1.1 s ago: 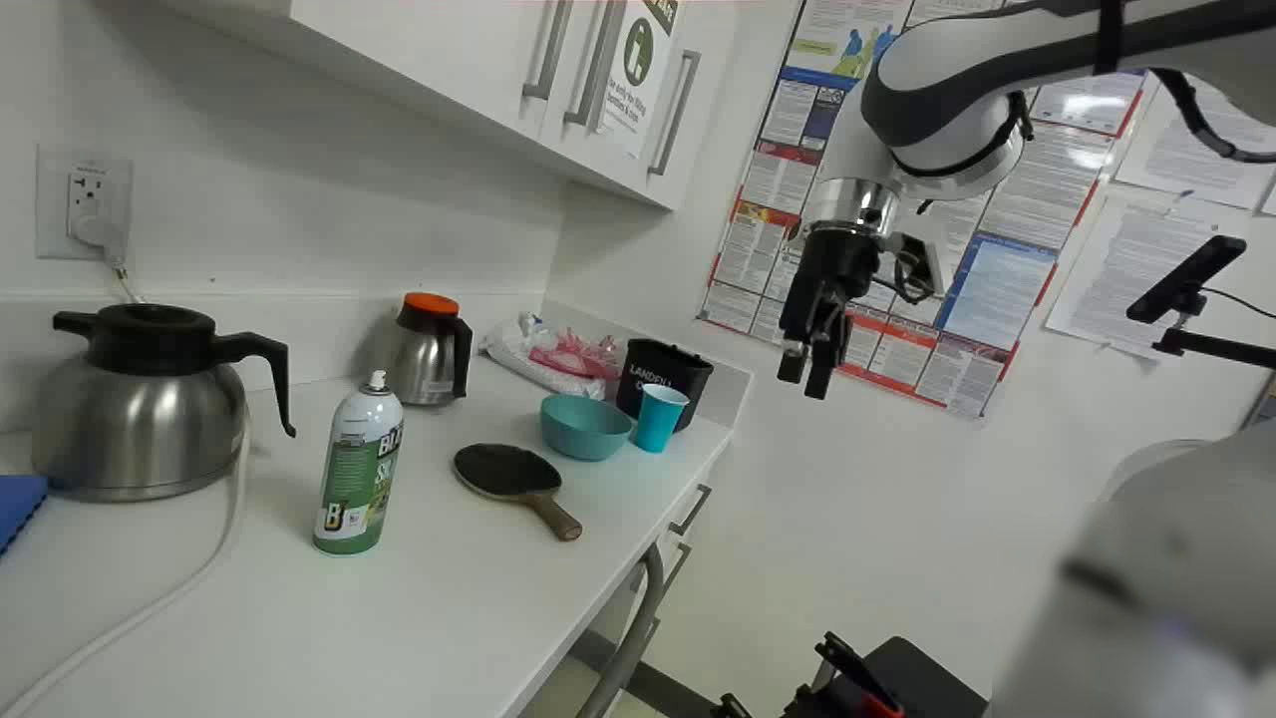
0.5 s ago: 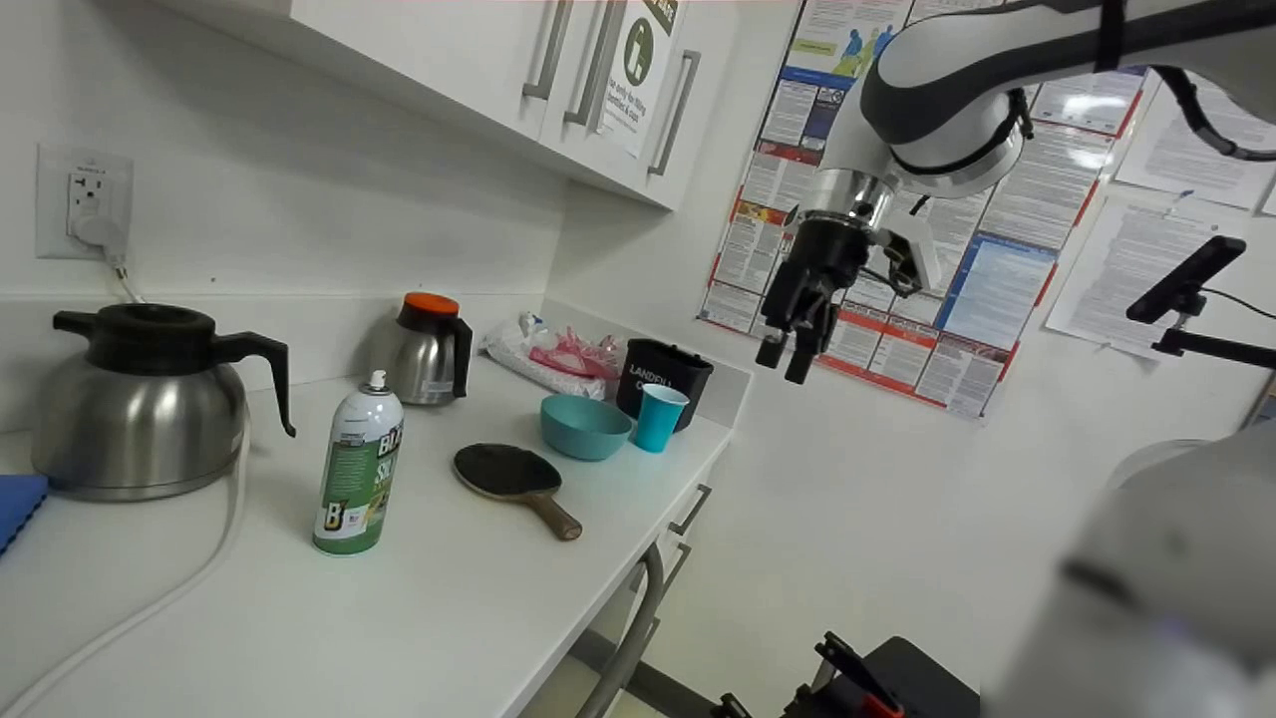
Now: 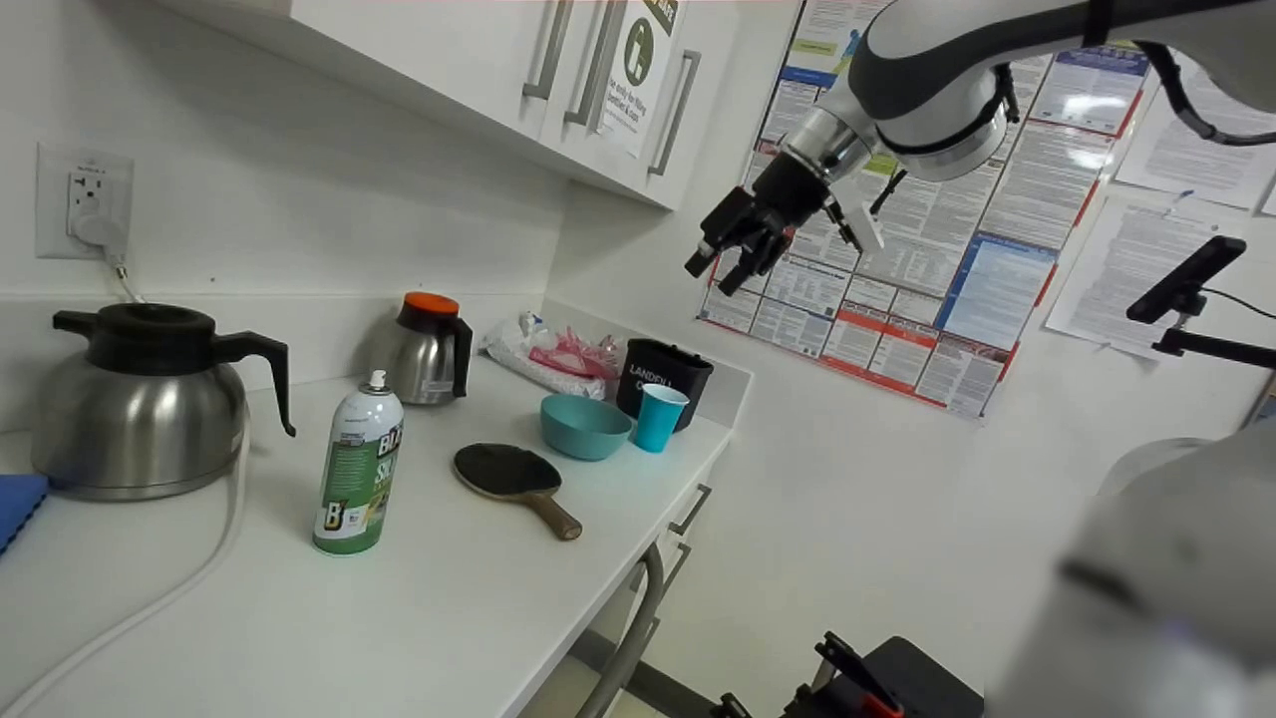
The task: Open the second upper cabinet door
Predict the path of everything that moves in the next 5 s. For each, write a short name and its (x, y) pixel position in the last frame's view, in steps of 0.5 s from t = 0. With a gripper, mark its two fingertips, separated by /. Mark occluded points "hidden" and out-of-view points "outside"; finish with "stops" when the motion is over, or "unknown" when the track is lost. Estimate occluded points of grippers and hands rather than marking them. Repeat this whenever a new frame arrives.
white cabinet door with sign: (614, 82) (614, 82) (614, 82) (614, 82) (614, 82) (614, 82) (614, 82) (614, 82) (614, 82) (619, 83) (641, 86)
gripper: (722, 292)/(692, 274) (684, 168)/(651, 146) (673, 91)/(638, 61) (672, 96)/(637, 67) (656, 90)/(620, 64) (641, 66)/(608, 43) (629, 65)/(597, 44) (613, 68)/(586, 51) (594, 65)/(585, 60) (597, 66)/(592, 62) (636, 79)/(633, 75)

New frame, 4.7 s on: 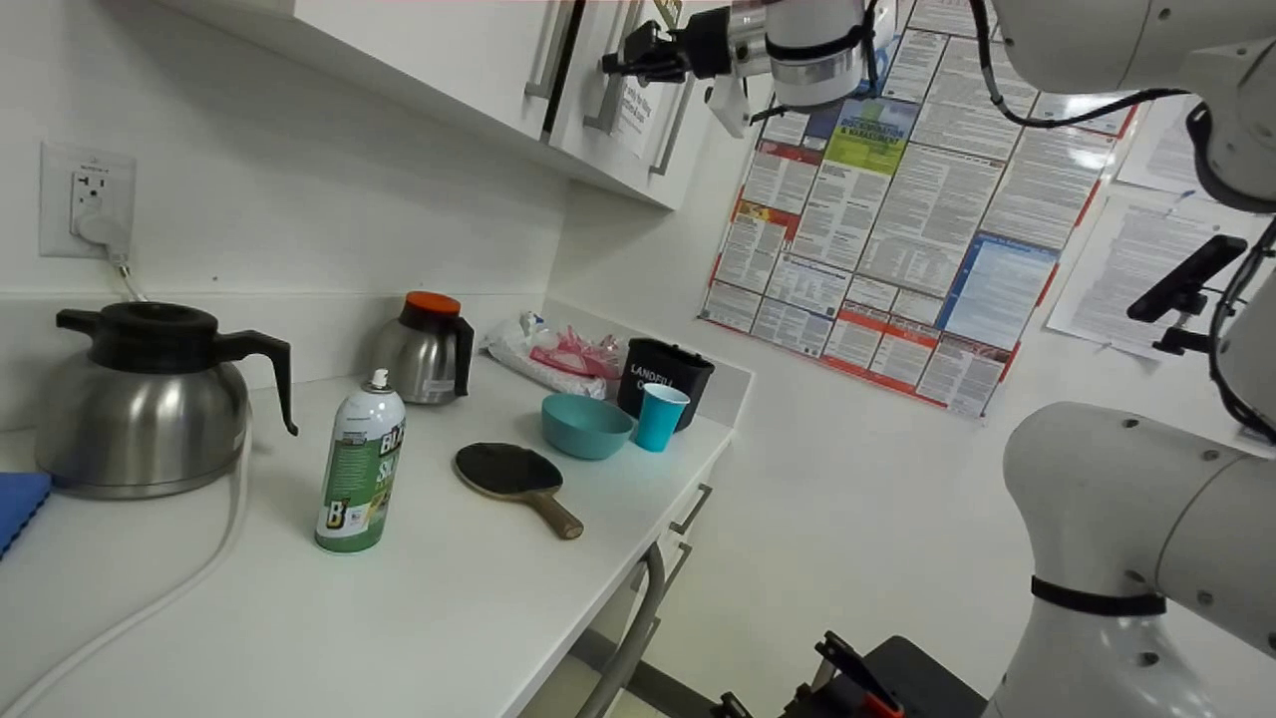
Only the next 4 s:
white cabinet door with sign: (622, 84) (658, 88) (686, 92) (694, 94) (694, 94) (703, 96) (718, 100) (735, 103) (750, 106)
gripper: (611, 70)/(606, 66) (665, 89)/(663, 86) (715, 109)/(716, 107) (721, 111)/(722, 109) (722, 112)/(723, 109) (761, 95)/(767, 67) (797, 85)/(790, 42) (834, 106)/(805, 82) (859, 148)/(820, 143)

